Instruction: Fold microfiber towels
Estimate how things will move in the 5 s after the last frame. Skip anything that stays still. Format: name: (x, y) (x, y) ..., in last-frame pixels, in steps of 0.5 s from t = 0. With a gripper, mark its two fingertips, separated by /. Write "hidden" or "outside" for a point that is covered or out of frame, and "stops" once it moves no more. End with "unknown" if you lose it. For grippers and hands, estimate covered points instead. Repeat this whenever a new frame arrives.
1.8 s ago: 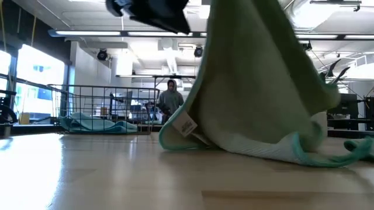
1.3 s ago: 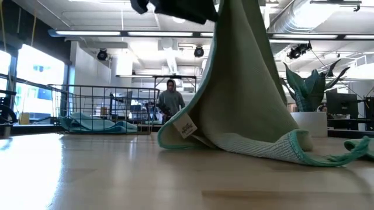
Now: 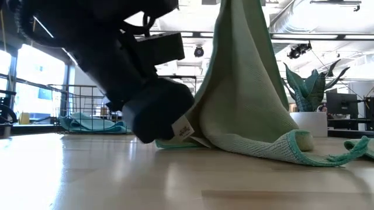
pale green microfiber towel with teal trim: (245, 96) (242, 96) (238, 96) (234, 96) (220, 113) (218, 121) (216, 125) (217, 126) (217, 127) (216, 128) (216, 130)
robot's left gripper: (163, 120)/(170, 126) (167, 112)/(167, 112) (156, 20)/(157, 20) outside (133, 46)/(133, 46) (129, 54)/(129, 54) (127, 54)/(127, 54) (136, 57)/(136, 57) stops
robot's right gripper: outside outside outside (260, 11)/(260, 11) (270, 73)/(270, 73) (277, 54)/(265, 64) (281, 73)/(264, 73) (276, 92)/(260, 80) (267, 76)/(257, 59) (277, 87)/(266, 70) (312, 117)/(297, 102)

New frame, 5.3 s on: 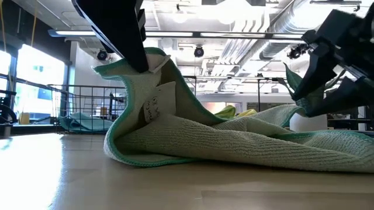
pale green microfiber towel with teal trim: (216, 130) (216, 130) (213, 118) (209, 106) (197, 81) (189, 71) (196, 66) (208, 64) (208, 70) (205, 74) (206, 82)
robot's left gripper: (141, 58)/(141, 58) (141, 58)/(141, 58) (129, 58)/(129, 58) (92, 21)/(92, 21) outside outside outside outside (150, 2)/(150, 2) (145, 5)/(145, 5) (105, 5)/(105, 5)
robot's right gripper: (305, 115)/(293, 101) (292, 118)/(284, 103) (293, 117)/(292, 116) (287, 70)/(287, 70) (285, 27)/(285, 27) (263, 8)/(263, 8) outside (278, 10)/(278, 10) (272, 19)/(272, 19) (279, 26)/(279, 26) (325, 51)/(325, 51)

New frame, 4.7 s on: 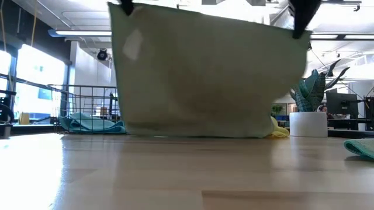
pale green microfiber towel with teal trim: (203, 73) (207, 90) (196, 101) (198, 111) (193, 119) (191, 123) (192, 126) (180, 136) stops
robot's left gripper: (126, 7)/(126, 7) (95, 26)/(95, 26) (58, 21)/(58, 21) (93, 61)/(93, 61) (97, 91)/(97, 91) (105, 94)/(105, 94) (110, 97)/(110, 97) (108, 104)/(109, 106) (105, 105)/(106, 110) (89, 107)/(87, 109) (86, 136)/(86, 138)
robot's right gripper: (300, 40)/(300, 40) (342, 67)/(342, 67) outside (321, 95)/(321, 95) (288, 100)/(288, 100) (277, 114)/(277, 114) (273, 117)/(273, 117) (271, 117)/(271, 115) (279, 120)/(279, 118) (295, 134)/(296, 134) (286, 126)/(289, 130)

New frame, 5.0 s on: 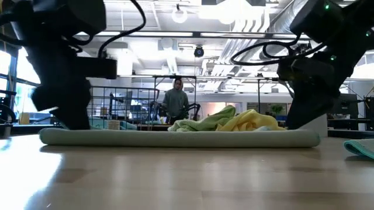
pale green microfiber towel with teal trim: (180, 138) (183, 139) (186, 141) (187, 141) (196, 140) (227, 137) (241, 131) (237, 127) (226, 125) (220, 127) (218, 124)
robot's left gripper: (86, 136)/(86, 138) (96, 136)/(97, 135) (102, 131)/(104, 130) (103, 131)/(105, 130) (103, 131)/(105, 130) (93, 134)/(94, 132) (98, 117)/(98, 113) (83, 115)/(81, 112) (59, 111)/(54, 106) (60, 110)/(54, 106) (65, 110)/(59, 106)
robot's right gripper: (286, 126)/(289, 130) (284, 132)/(291, 138) (282, 134)/(289, 139) (277, 139)/(284, 144) (283, 143)/(283, 144) (299, 137)/(300, 137) (282, 100)/(282, 100) (255, 102)/(255, 102) (220, 95)/(220, 95) (206, 100)/(206, 100) (201, 94)/(201, 95)

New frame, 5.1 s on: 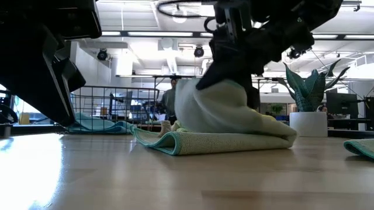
pale green microfiber towel with teal trim: (217, 124) (213, 122) (212, 128) (214, 134) (215, 136) (212, 137) (205, 139) (205, 139) (196, 139) (193, 139) (193, 139)
robot's left gripper: (65, 110)/(59, 106) (74, 110)/(69, 107) (91, 111)/(88, 108) (124, 91)/(124, 87) (168, 106)/(170, 105) (146, 129)/(147, 129) (146, 123)/(148, 120) (170, 91)/(170, 87) (154, 130)/(155, 129) (163, 101)/(165, 97) (120, 88)/(124, 78)
robot's right gripper: (197, 87)/(198, 91) (193, 63)/(196, 84) (191, 34)/(192, 56) (221, 61)/(221, 83) (241, 100)/(241, 109) (244, 126)/(245, 128) (245, 128)/(244, 124) (240, 113)/(244, 115) (247, 126)/(254, 130) (240, 124)/(237, 121) (236, 133)/(222, 123)

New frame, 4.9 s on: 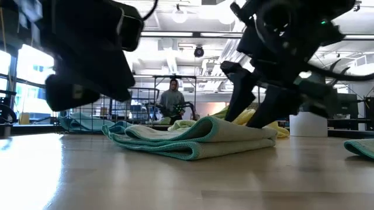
pale green microfiber towel with teal trim: (193, 139) (193, 139) (193, 135) (207, 135) (208, 135) (208, 135) (208, 135) (208, 135) (209, 135) stops
robot's left gripper: (124, 83)/(128, 73) (116, 99)/(120, 91) (129, 99)/(133, 92) (143, 114)/(154, 104) (121, 134)/(138, 123) (123, 133)/(143, 119) (130, 127)/(150, 113) (130, 129)/(154, 110) (141, 143)/(167, 120) (154, 142)/(178, 122) (165, 138)/(171, 134)
robot's right gripper: (241, 133)/(226, 123) (228, 131)/(215, 127) (224, 148)/(218, 148) (225, 122)/(222, 127) (220, 114)/(214, 111) (225, 117)/(222, 117) stops

